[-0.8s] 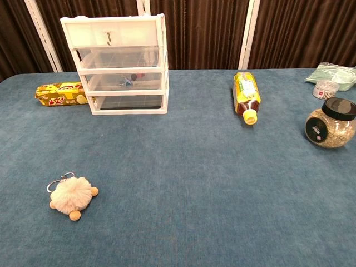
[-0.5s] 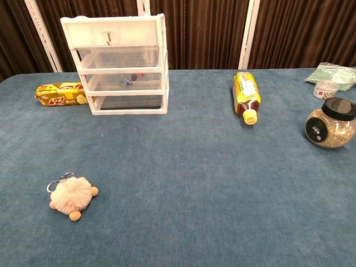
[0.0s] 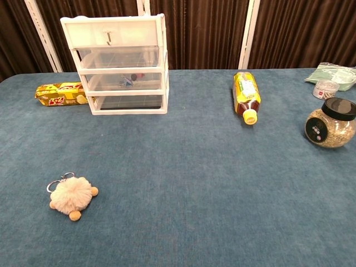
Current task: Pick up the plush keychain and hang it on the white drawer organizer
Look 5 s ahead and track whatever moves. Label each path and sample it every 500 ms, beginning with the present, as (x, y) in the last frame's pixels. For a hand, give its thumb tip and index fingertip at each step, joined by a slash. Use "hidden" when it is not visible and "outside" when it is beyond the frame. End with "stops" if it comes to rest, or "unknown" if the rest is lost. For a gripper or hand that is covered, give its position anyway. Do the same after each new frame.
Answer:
fluffy peach plush keychain: (72, 195) (72, 195) (72, 195) (72, 195) (72, 195) (72, 195) (72, 195) (73, 194) (76, 173) (89, 130) (102, 97)
five-fingered robot hand: outside outside (0, 136)/(7, 116) (25, 153)/(33, 135) (48, 173)/(56, 158) (54, 183)/(61, 171) (58, 184)/(63, 176) (63, 176)/(64, 170) (72, 142)/(72, 136) (88, 92)/(87, 86) (100, 58)/(100, 52)

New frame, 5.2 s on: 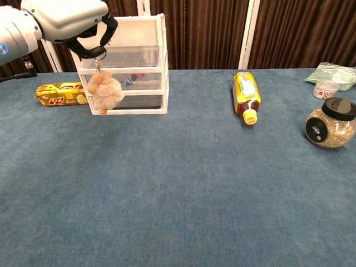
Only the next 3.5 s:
fluffy peach plush keychain: (106, 89) (120, 79) (116, 74) (109, 77) (115, 76) (114, 77) (114, 80) (115, 81)
five-fingered robot hand: (104, 50)/(103, 44) (113, 41)/(111, 35) (114, 38)/(113, 33) (109, 43)/(110, 37) (117, 41)/(116, 36) (116, 41)/(115, 33) (113, 31)/(114, 9) (105, 26)/(102, 0)

